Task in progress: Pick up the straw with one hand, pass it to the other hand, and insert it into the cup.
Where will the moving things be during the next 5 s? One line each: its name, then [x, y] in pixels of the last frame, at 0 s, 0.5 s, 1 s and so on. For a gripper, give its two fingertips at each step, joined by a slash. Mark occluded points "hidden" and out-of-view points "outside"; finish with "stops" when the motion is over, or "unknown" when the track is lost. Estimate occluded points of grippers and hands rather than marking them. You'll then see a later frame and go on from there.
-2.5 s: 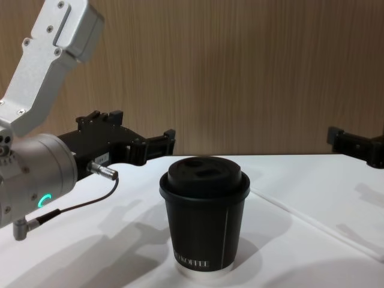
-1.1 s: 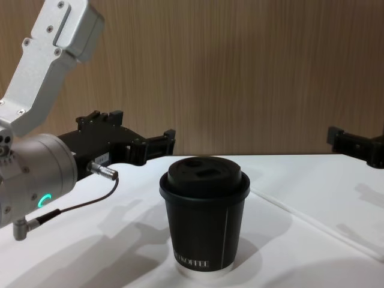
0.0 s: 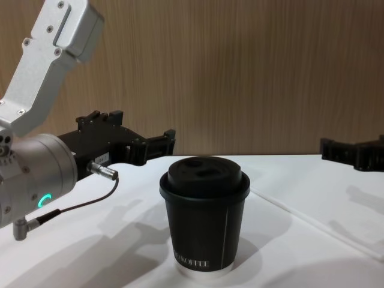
right gripper: [325, 146]/[383, 140] [313, 157]/[370, 146] [323, 178]/[374, 159] [322, 201]/[369, 182] [317, 211]/[360, 195] [312, 216]/[353, 201] [313, 221]/[352, 205] [317, 224]/[348, 210] [321, 225]/[344, 215] [326, 227]/[339, 220] [330, 228]/[335, 225]

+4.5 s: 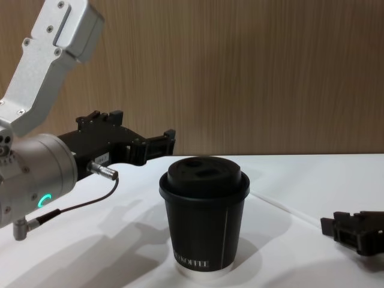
white straw: [317, 224] [315, 223] [314, 206] [311, 137] [304, 62] [278, 8] [255, 0] [239, 4] [233, 7] stops
left gripper: [117, 117]/[170, 136] [117, 117]/[170, 136] [117, 117]/[170, 136] [117, 117]/[170, 136] [117, 117]/[170, 136] [117, 117]/[170, 136] [117, 117]/[170, 136] [117, 114]/[171, 132] [118, 95]/[170, 105] [119, 58]/[164, 48] [119, 17]/[157, 0]
right gripper: [326, 227]/[339, 220] [330, 228]/[335, 225] [330, 212]/[335, 210] [330, 148]/[335, 145] [320, 72]/[325, 68] [287, 13]/[292, 9] [256, 0]/[261, 0] [239, 1]/[244, 0] [233, 4]/[237, 0] stops

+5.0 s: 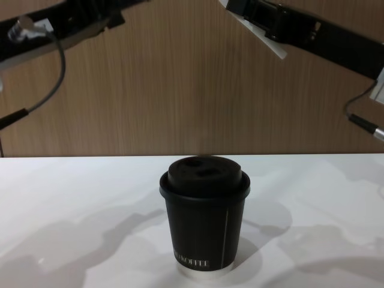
white straw: [232, 8] [232, 8] [232, 8] [232, 8] [232, 8] [232, 8] [232, 8] [232, 7] [228, 6] [208, 8] [187, 16]
left gripper: [119, 17]/[157, 0] [144, 1]/[168, 0] [155, 2]/[184, 0] [166, 0]/[194, 0] [176, 0]/[203, 0] [181, 0]/[200, 0] [187, 0]/[193, 0] [187, 0]/[191, 0] [184, 0]/[188, 0] [174, 0]/[178, 0] [163, 0]/[168, 0]
right gripper: [231, 5]/[236, 1] [231, 5]/[236, 1] [231, 5]/[236, 1] [231, 5]/[236, 1] [231, 5]/[236, 1] [231, 5]/[236, 1] [231, 5]/[236, 1] [229, 5]/[237, 1] [218, 2]/[244, 0] [212, 1]/[251, 2] [209, 0]/[255, 2]

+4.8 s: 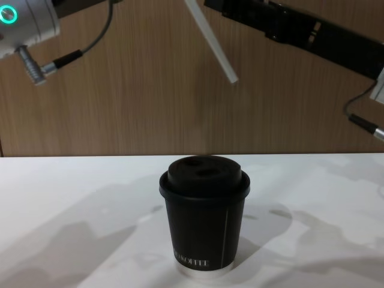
white straw: [196, 10] [174, 26] [167, 41] [170, 53] [173, 62] [173, 69] [172, 75] [171, 81] [173, 88] [178, 111] [185, 142]
left gripper: [168, 0]/[173, 0] [156, 0]/[161, 0] [154, 0]/[162, 0] [159, 2]/[169, 1] [161, 9]/[170, 5] [161, 15]/[170, 10] [159, 19]/[168, 15] [159, 26]/[168, 21] [162, 37]/[171, 33] [167, 57]/[180, 51] [173, 72]/[189, 60]

